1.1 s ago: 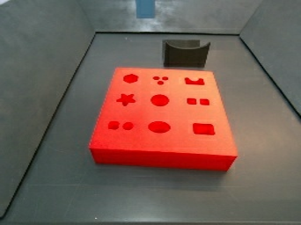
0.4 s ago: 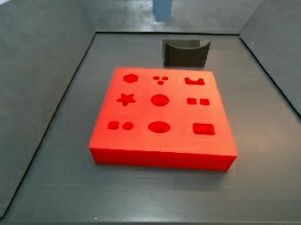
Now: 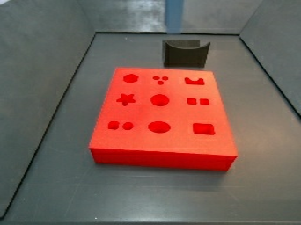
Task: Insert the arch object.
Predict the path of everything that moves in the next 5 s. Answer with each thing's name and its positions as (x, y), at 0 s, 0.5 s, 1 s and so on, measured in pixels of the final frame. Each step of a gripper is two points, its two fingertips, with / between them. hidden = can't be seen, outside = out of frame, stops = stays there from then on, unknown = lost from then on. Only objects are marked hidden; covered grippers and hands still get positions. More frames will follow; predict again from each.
blue arch peg: (174, 10) (181, 21) (188, 34) (189, 38) (192, 41) (201, 42) (201, 45) (200, 50) (199, 54) (198, 59) (199, 61)
gripper: outside (196, 8)/(173, 7) (200, 29)/(181, 26) (200, 38)/(186, 33) (198, 40)/(188, 33) (207, 42)/(201, 35) (204, 46)/(200, 38) (207, 47)/(205, 38) (201, 57)/(200, 48) (199, 62)/(198, 53) (200, 62)/(199, 53)

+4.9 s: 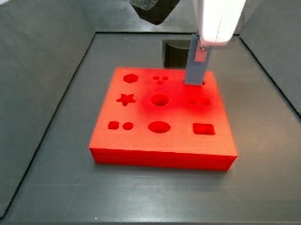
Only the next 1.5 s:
blue arch peg: (198, 60) (201, 64) (195, 69) (191, 72)
gripper: (199, 62)/(198, 53) (202, 65)/(201, 56) (197, 71)/(196, 62) (189, 78)/(189, 69)

